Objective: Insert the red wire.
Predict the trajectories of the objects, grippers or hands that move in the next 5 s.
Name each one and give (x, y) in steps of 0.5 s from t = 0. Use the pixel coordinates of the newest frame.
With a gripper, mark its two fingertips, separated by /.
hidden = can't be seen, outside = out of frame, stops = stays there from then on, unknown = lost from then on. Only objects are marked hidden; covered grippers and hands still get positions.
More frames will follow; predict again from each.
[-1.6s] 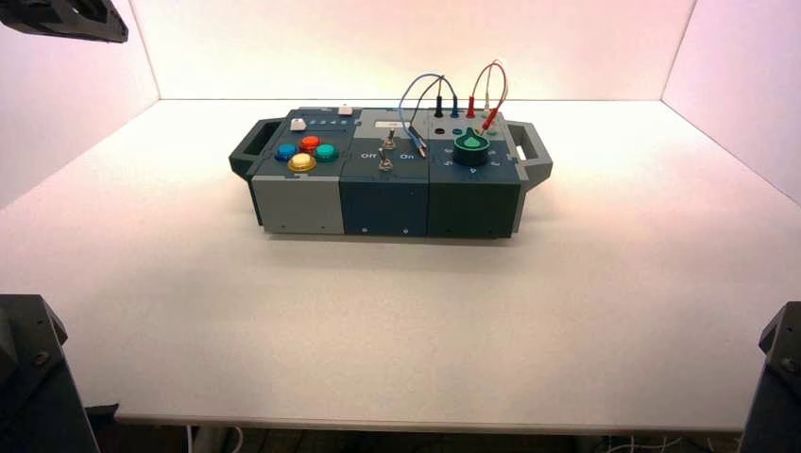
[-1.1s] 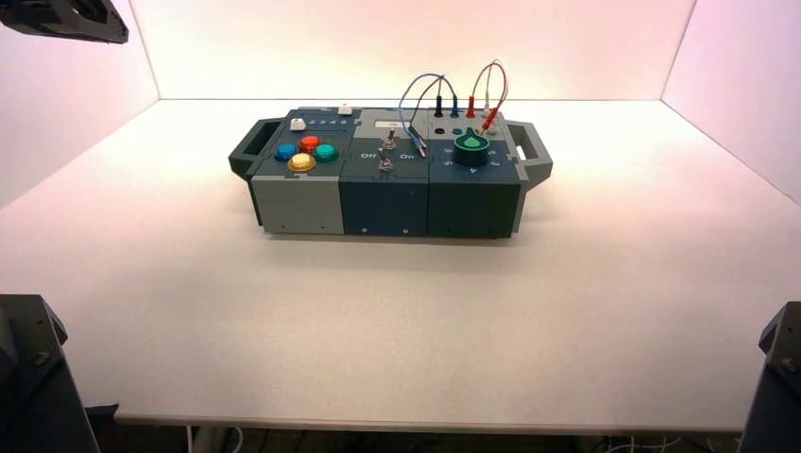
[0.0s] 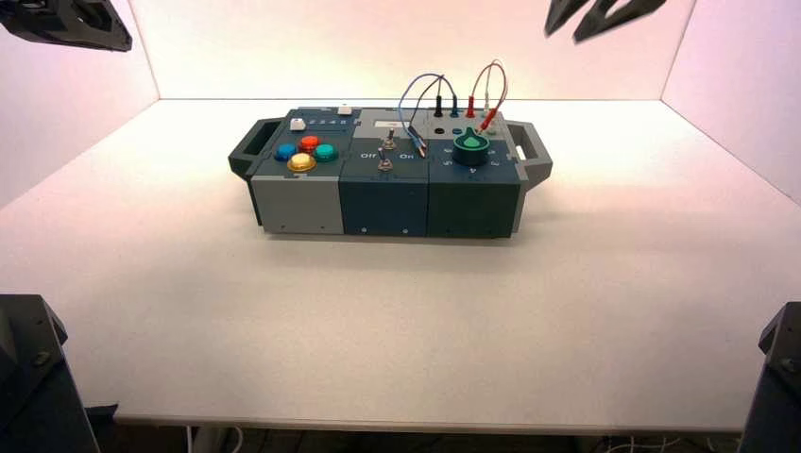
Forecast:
right gripper: (547, 35)/(576, 41) (514, 74)/(542, 81) (485, 104)/(513, 112) (475, 100)/(501, 111) (476, 110)/(502, 122) (474, 113)/(499, 126) (473, 120)/(494, 130) (473, 119)/(491, 126) (478, 121)/(487, 125) (482, 118)/(489, 122) (489, 106)/(495, 110)

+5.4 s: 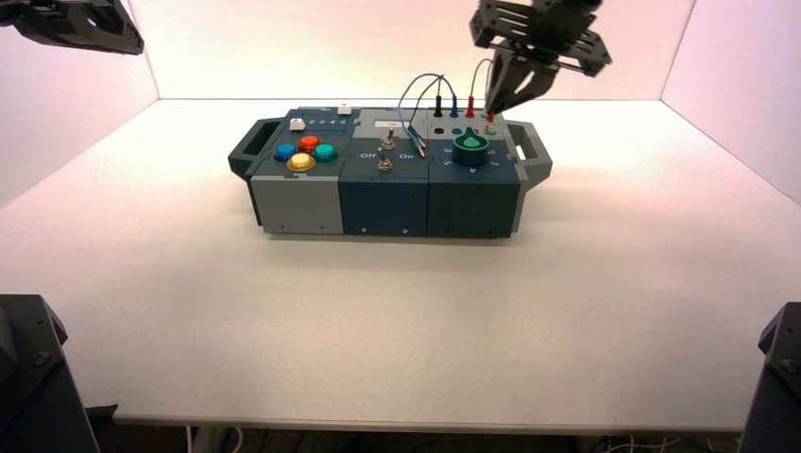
left gripper: (139, 54)/(143, 48) (173, 34)/(178, 25) (217, 41)/(223, 34) (227, 35)/(232, 28) (245, 42)/(250, 34) (262, 50)/(267, 43) (275, 61)/(281, 55) (278, 61)/(285, 55) (282, 68)/(288, 61) stops
right gripper: (487, 111)/(493, 114) (481, 108)/(487, 109) (476, 100)/(482, 101) (469, 106)/(476, 108) (470, 107)/(476, 108) (470, 106)/(477, 107) (469, 101)/(476, 102) (469, 104)/(475, 105) (468, 109)/(474, 110) (471, 114)/(477, 115) (471, 120)/(477, 121)

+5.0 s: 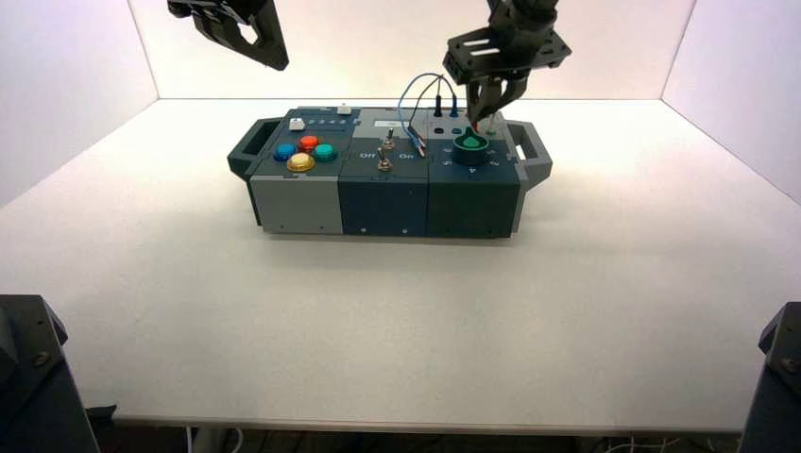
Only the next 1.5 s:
right gripper: (471, 120)/(477, 121) (484, 95)/(496, 94) (497, 70)/(516, 67) (511, 45)/(536, 40)

